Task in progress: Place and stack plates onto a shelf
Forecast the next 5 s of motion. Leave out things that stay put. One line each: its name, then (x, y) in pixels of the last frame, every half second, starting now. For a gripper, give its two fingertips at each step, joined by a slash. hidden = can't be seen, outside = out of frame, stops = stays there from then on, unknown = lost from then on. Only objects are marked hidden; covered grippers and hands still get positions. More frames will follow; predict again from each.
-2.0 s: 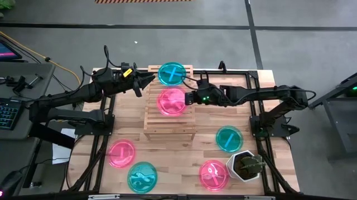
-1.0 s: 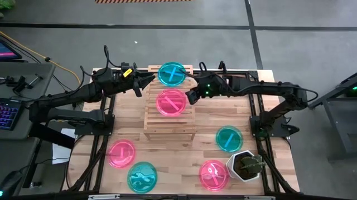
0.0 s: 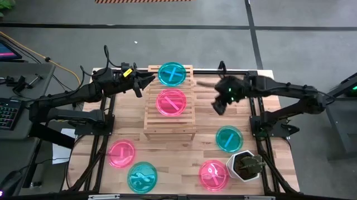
teal translucent plate: (229, 139) (229, 139) (229, 139) (225, 135) (219, 130) (217, 132) stops
robot's right gripper: (212, 104)/(215, 100) (233, 130)/(238, 128) (234, 133)/(239, 131) (232, 132)/(234, 131) (231, 129)/(231, 129) (230, 127)/(230, 127) (231, 128)/(231, 128) (227, 129)/(231, 129) (221, 132)/(226, 131) (221, 131)/(225, 131) (223, 130)/(223, 130)

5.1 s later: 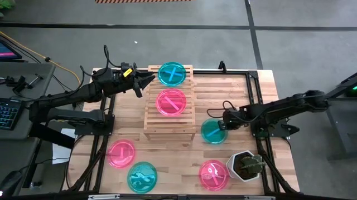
teal translucent plate: (214, 131) (214, 131) (214, 131) (214, 131) (214, 131) (216, 126) (219, 121) (219, 112) (211, 87) (190, 69) (177, 67)
robot's right gripper: (225, 129)/(225, 129) (228, 122)/(228, 122) (229, 130)/(230, 130) (227, 137)/(232, 138) (221, 136)/(226, 138) (224, 134)/(225, 135) (229, 129)/(229, 129) (233, 114)/(233, 114) (231, 88)/(231, 88) (204, 72)/(204, 72) (190, 66)/(190, 66)

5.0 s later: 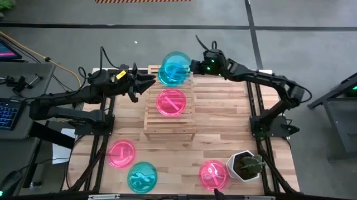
teal translucent plate: (177, 67) (175, 69) (174, 71) (173, 73) (172, 74) (172, 74) (172, 74) (174, 74) stops
robot's left gripper: (155, 77)/(155, 80) (162, 80)/(161, 84) (165, 80)/(165, 84) (164, 79)/(164, 83) (165, 81)/(164, 85) (165, 80)/(164, 84) (164, 80)/(164, 84) (164, 80)/(164, 84) (164, 80)/(164, 84) (167, 96)/(166, 100) (138, 136)/(137, 140)
robot's right gripper: (190, 66)/(190, 66) (188, 68)/(188, 68) (183, 67)/(186, 67) (185, 72)/(189, 71) (184, 75)/(189, 74) (182, 73)/(186, 73) (188, 66)/(193, 65) (192, 70)/(194, 70) (188, 67)/(188, 67) (206, 72)/(206, 72) (216, 73)/(216, 73)

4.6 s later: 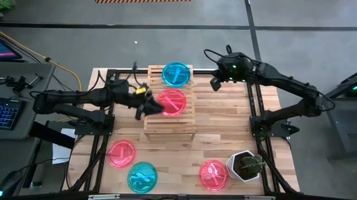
pink translucent plate: (121, 153) (121, 153) (121, 153) (121, 153) (121, 154) (124, 151) (127, 148) (132, 138) (164, 111) (172, 98) (171, 99)
robot's left gripper: (165, 107)/(164, 111) (133, 138)/(132, 143) (127, 141)/(126, 145) (131, 140)/(130, 145) (131, 143)/(130, 147) (129, 144)/(129, 144) (123, 134)/(123, 134) (120, 129)/(120, 129) (156, 96)/(156, 96) (161, 86)/(161, 86) (159, 87)/(159, 87)

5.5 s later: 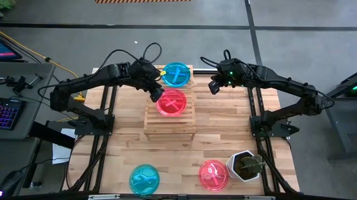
teal translucent plate: (144, 180) (144, 180) (144, 180) (144, 180) (144, 180) (144, 180) (144, 180) (139, 178) (140, 169) (159, 81) (165, 78)
robot's left gripper: (161, 86)/(163, 90) (156, 80)/(157, 84) (153, 96)/(154, 99) (136, 147)/(135, 152) (142, 163)/(141, 170) (146, 163)/(145, 169) (145, 166)/(144, 171) (140, 164)/(140, 164) (135, 153)/(135, 153) (145, 76)/(145, 76) (164, 64)/(164, 64)
robot's right gripper: (211, 78)/(211, 78) (210, 80)/(210, 80) (210, 80)/(210, 80) (210, 80)/(210, 80) (212, 81)/(212, 81) (212, 82)/(212, 82) (209, 86)/(209, 86) (209, 86)/(209, 86) (208, 85)/(208, 85) (200, 76)/(200, 76) (213, 67)/(213, 67)

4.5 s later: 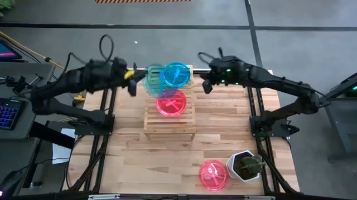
teal translucent plate: (159, 81) (165, 78) (172, 76) (178, 73) stops
robot's left gripper: (145, 76)/(145, 76) (164, 64)/(164, 64) (165, 66)/(165, 66) (166, 71)/(166, 71) (165, 71)/(166, 71) (162, 66)/(165, 67) (160, 65)/(161, 69) (157, 74)/(158, 79) stops
robot's right gripper: (200, 76)/(200, 76) (213, 67)/(213, 67) (217, 71)/(217, 71) (219, 72)/(219, 72) (219, 72)/(219, 72) (219, 72)/(219, 72) (214, 77)/(214, 77) (212, 83)/(213, 83) (216, 129)/(217, 123) (218, 164)/(219, 159) (214, 168)/(215, 162)

